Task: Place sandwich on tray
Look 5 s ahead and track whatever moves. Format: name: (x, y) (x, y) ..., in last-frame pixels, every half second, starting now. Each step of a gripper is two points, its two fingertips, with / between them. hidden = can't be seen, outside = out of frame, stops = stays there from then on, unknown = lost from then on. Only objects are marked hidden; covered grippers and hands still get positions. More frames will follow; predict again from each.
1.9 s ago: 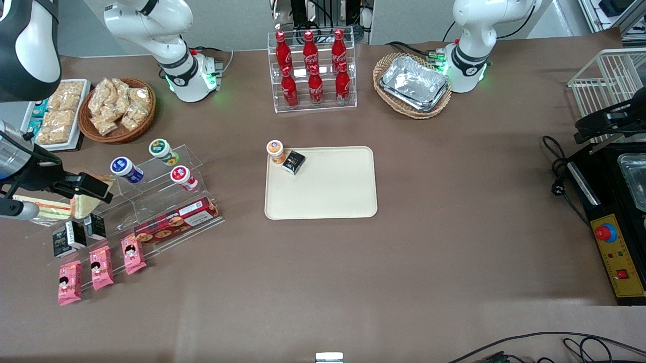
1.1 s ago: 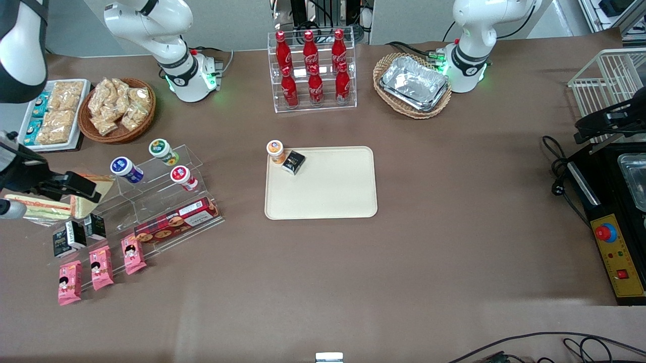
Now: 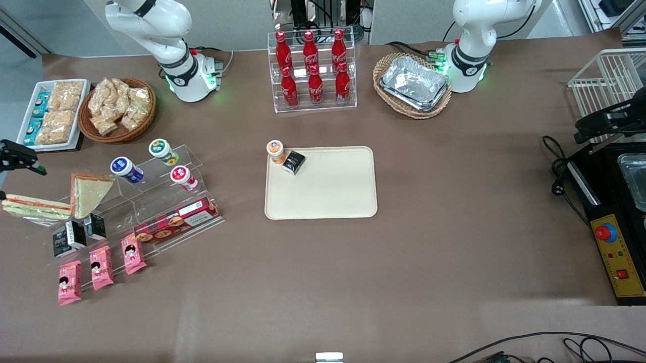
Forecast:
gripper: (9, 195)/(46, 173) outside/(20, 168) outside/(18, 184) outside/(9, 182) outside/(13, 185) outside/(10, 186) (6, 222)/(20, 192) (12, 222)/(26, 192) (18, 222)/(33, 194) (29, 218)/(36, 202) (28, 217)/(34, 206)

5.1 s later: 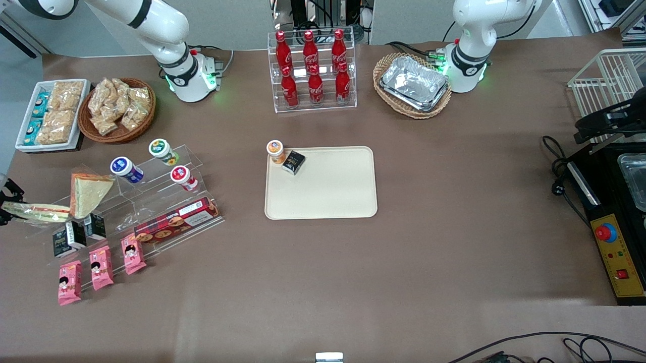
wrapped triangular sandwich: (37, 213) (18, 214) (8, 204) (50, 209) (103, 212) (166, 212) (222, 215) (290, 214) (308, 202) (317, 197) (326, 192)
gripper: (26, 218)/(32, 206) (4, 216)/(9, 209) outside (28, 206)/(34, 199) (91, 211)/(98, 206) (169, 203)/(177, 200) (215, 208)/(222, 208) (285, 204)/(291, 208) (307, 195)/(311, 201) (307, 192)/(308, 199) (327, 185)/(327, 191)

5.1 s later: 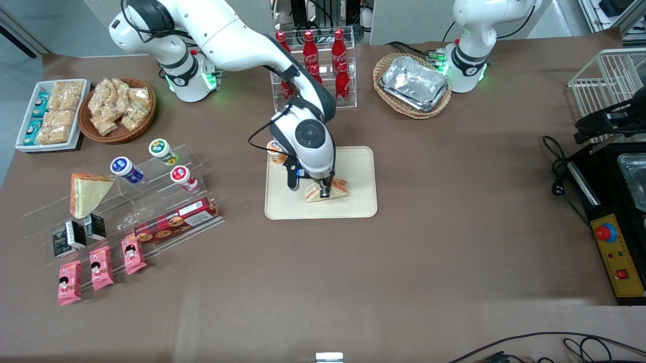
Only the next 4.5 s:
gripper: (328, 185)/(328, 190) (321, 194)/(321, 199) (320, 190)/(319, 207) (320, 186)/(319, 211) (320, 186)/(318, 211) (309, 175)/(307, 202) (280, 163)/(290, 192) (202, 165)/(233, 180) (109, 183)/(146, 187) (38, 188)/(75, 190)

